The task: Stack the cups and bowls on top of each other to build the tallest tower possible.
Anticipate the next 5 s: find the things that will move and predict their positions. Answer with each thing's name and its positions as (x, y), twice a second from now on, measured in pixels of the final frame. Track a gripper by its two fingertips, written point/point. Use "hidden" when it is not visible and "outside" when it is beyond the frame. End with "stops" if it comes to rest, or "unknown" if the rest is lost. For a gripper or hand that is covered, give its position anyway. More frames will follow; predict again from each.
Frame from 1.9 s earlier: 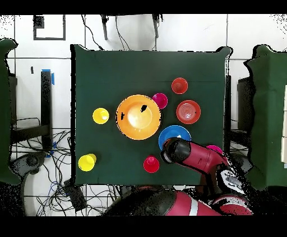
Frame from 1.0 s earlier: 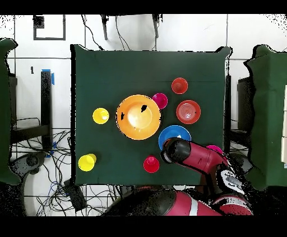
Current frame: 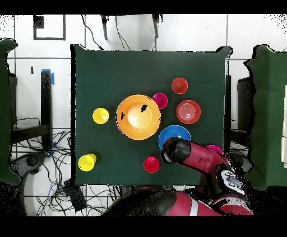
blue bowl: (175, 141) (174, 141) (174, 141) (174, 141) (174, 141) (174, 142) (176, 146) (178, 151) (179, 151) (175, 149) (173, 149)
gripper: (170, 147)/(176, 153) (177, 150)/(182, 157) (182, 149)/(186, 156) (182, 148)/(187, 156) (180, 150)/(184, 157) (178, 152)/(183, 159) (179, 155)/(183, 161) (178, 158)/(183, 164) (179, 158)/(184, 164) (182, 154)/(187, 161) (183, 151)/(188, 157)

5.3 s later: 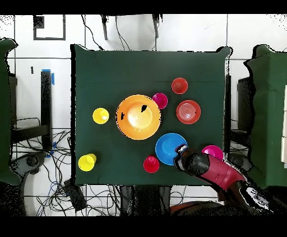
blue bowl: (171, 149) (170, 148) (168, 146) (166, 145) (163, 141) (162, 139) (161, 139) (164, 144) (177, 155) (187, 164) (182, 162)
gripper: (181, 150)/(185, 156) (177, 149)/(181, 156) (173, 149)/(177, 155) (170, 149)/(174, 155) (166, 149)/(170, 154) (169, 150)/(169, 150) (170, 148)/(171, 148) (174, 155)/(174, 155) (184, 166)/(184, 166) (197, 181)/(197, 181) (191, 177)/(191, 177)

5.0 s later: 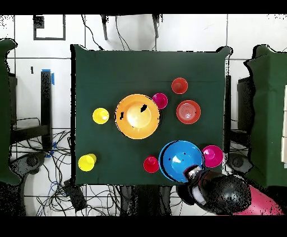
blue bowl: (182, 161) (171, 151) (162, 145) (152, 142) (146, 142) (143, 142) (143, 139) (145, 134) (145, 129) (140, 123) (137, 120)
gripper: (190, 177)/(190, 177) (181, 166)/(181, 166) (174, 158)/(174, 158) (164, 155)/(164, 155) (157, 155)/(157, 155) (154, 152)/(154, 152) (155, 151)/(155, 151) (157, 146)/(157, 146) (158, 142)/(158, 142) (153, 135)/(153, 135) (148, 131)/(148, 131)

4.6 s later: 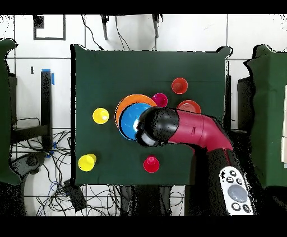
blue bowl: (138, 121) (137, 119) (139, 122) (141, 119) (143, 114) (143, 111) (143, 112) (143, 113) (141, 113) (143, 111) (142, 121)
gripper: (151, 133)/(151, 133) (148, 131)/(148, 131) (151, 133)/(151, 133) (153, 131)/(153, 131) (154, 125)/(154, 125) (155, 121)/(155, 121) (154, 122)/(154, 122) (153, 124)/(153, 124) (152, 122)/(152, 122) (153, 121)/(153, 121) (150, 118)/(158, 124)

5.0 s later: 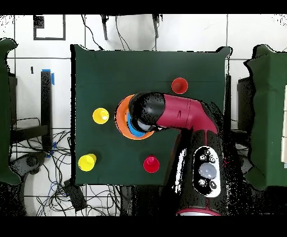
gripper: (150, 118)/(158, 124) (150, 117)/(158, 123) (153, 117)/(160, 124) (151, 119)/(159, 125) (151, 117)/(159, 123) (151, 118)/(159, 123) (156, 121)/(156, 121) (156, 122)/(156, 122) (158, 122)/(158, 122) (157, 123)/(157, 123) (155, 123)/(155, 123)

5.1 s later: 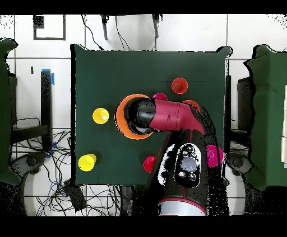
blue bowl: (143, 119) (143, 119) (143, 119) (143, 119) (143, 119) (143, 119) (143, 119) (143, 118) (141, 114) (138, 112) (134, 110)
gripper: (155, 123)/(155, 123) (155, 123)/(155, 123) (151, 120)/(159, 126) (151, 120)/(159, 126) (151, 120)/(158, 126) (151, 121)/(158, 126) (154, 125)/(154, 125) (154, 125)/(154, 125) (151, 123)/(151, 123) (148, 123)/(148, 123) (142, 122)/(142, 122)

